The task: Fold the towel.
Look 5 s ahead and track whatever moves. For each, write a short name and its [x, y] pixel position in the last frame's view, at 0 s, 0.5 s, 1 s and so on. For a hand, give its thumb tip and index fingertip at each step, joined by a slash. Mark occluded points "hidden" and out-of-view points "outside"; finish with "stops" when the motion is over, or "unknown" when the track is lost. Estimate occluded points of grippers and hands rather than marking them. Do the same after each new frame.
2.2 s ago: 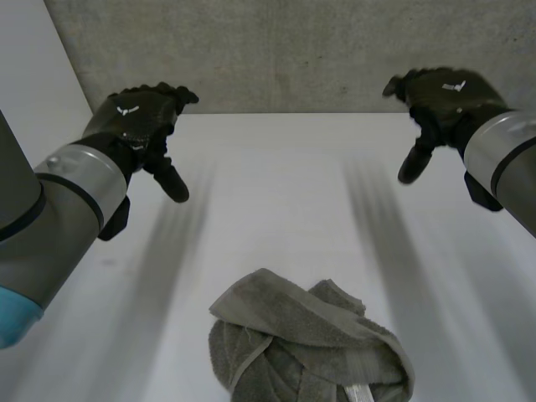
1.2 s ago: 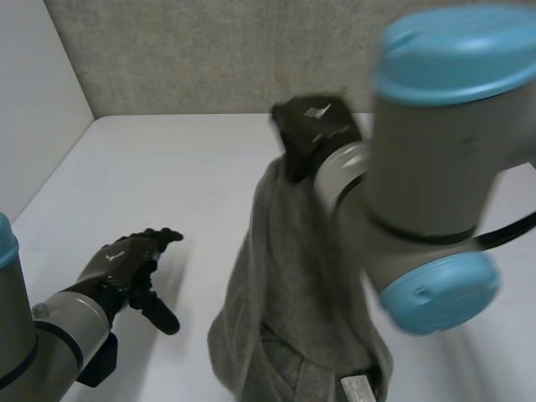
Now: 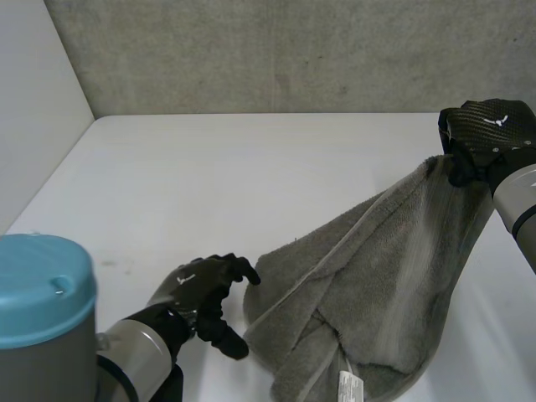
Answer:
gray terry towel: [371, 296] [381, 301] [352, 224] [336, 217] [321, 230] [315, 232] [312, 233] stops
left robot hand: [241, 353]/[257, 282] [265, 358]/[276, 314] [198, 192]/[210, 166] [169, 217]/[185, 183] [201, 229]/[215, 168] [208, 228]/[221, 172] [208, 231]/[219, 190] [208, 235]/[218, 208] [208, 232]/[217, 211] [208, 229]/[217, 210] [209, 227]/[217, 208]
right robot hand: [456, 182]/[447, 156] [464, 193]/[456, 167] [484, 133]/[476, 104] [477, 152]/[465, 122] [457, 199]/[444, 171] [451, 212]/[438, 185] [449, 219]/[435, 192] [447, 226]/[433, 199] stops

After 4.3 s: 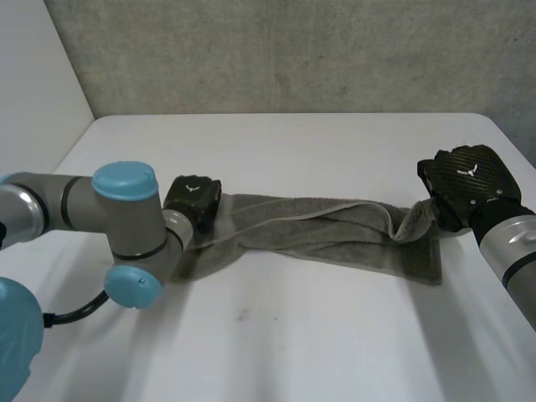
gray terry towel: [309, 233] [309, 232] [309, 232] [302, 211] [289, 209] [290, 103] [276, 156] [288, 216] [293, 238] [290, 229] [289, 229]
left robot hand: [208, 229]/[217, 210] [208, 227]/[217, 208] [209, 225]/[217, 207] [150, 186]/[156, 163] [65, 168]/[78, 145] [102, 35]/[111, 14] [145, 168]/[152, 148] [122, 263]/[133, 244] [110, 271]/[122, 254] [139, 218]/[147, 205] [154, 207]/[159, 159]
right robot hand: [447, 226]/[432, 199] [447, 229]/[431, 201] [446, 231]/[430, 204] outside outside outside [425, 176]/[411, 152] [473, 254]/[451, 227] [493, 255]/[468, 228] [433, 212]/[414, 189] [424, 183]/[400, 140]

